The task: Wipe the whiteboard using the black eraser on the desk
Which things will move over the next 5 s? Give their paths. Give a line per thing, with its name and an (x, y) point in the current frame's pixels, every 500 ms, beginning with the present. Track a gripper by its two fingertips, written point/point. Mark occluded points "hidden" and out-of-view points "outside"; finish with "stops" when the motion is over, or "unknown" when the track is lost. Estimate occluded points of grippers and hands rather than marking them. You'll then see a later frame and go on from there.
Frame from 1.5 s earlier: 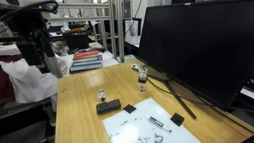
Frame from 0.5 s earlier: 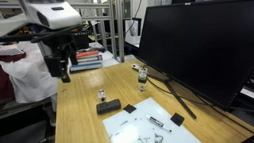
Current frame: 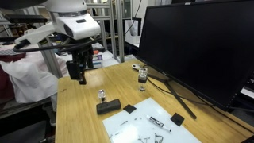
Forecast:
black eraser: (109, 107) (109, 107) (109, 107) (109, 107) (109, 107) (109, 107) (109, 107) (110, 107) (113, 109) (116, 113) (118, 120)
gripper: (85, 83)/(91, 68) (89, 83)/(94, 68) (107, 96)/(109, 81) (111, 106)/(109, 93) (112, 110)/(106, 98) (113, 111)/(107, 100) (113, 112)/(108, 102) (112, 111)/(109, 105) (116, 111)/(113, 105) (120, 117)/(116, 110) (120, 123)/(117, 116)

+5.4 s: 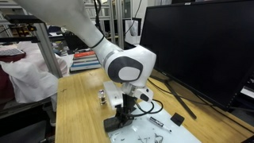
black eraser: (118, 123) (121, 134) (122, 141) (119, 138) (115, 129) (114, 122) (128, 124) (132, 121) (131, 121) (131, 125) (138, 136)
gripper: (121, 127)/(117, 118) (123, 141)/(121, 131) outside/(121, 137) outside/(120, 135) (115, 133)/(114, 123) (114, 126)/(112, 117) (133, 130)/(129, 121) (137, 127)/(133, 118) (130, 124)/(126, 115) (132, 129)/(128, 120) outside/(139, 135)

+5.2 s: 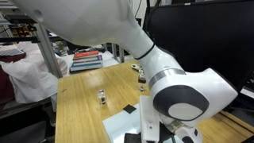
black eraser: (142, 141) (145, 141) (155, 136) (160, 130) (160, 128) (154, 135) (140, 140) (134, 141) (145, 139) (159, 133) (163, 136)
gripper: outside/(140, 137) outside/(144, 139) (157, 141)/(158, 131) (160, 136)/(160, 125) (160, 134)/(161, 123) (153, 141)/(155, 129) outside/(141, 135) outside/(136, 135) outside/(148, 132) (158, 138)/(160, 127) (162, 141)/(165, 131)

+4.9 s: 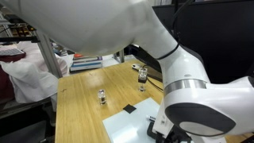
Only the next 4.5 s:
black eraser: (164, 135) (156, 137) (142, 139) (126, 139) (110, 131) (98, 122) (94, 119) stops
gripper: (162, 141)/(165, 131) outside/(159, 132) outside/(148, 134) (125, 141)/(130, 131) (110, 137)/(112, 126) (98, 125)/(97, 117) (95, 126)/(94, 114) (95, 127)/(94, 113) (96, 124)/(96, 110) (94, 113)/(94, 99)

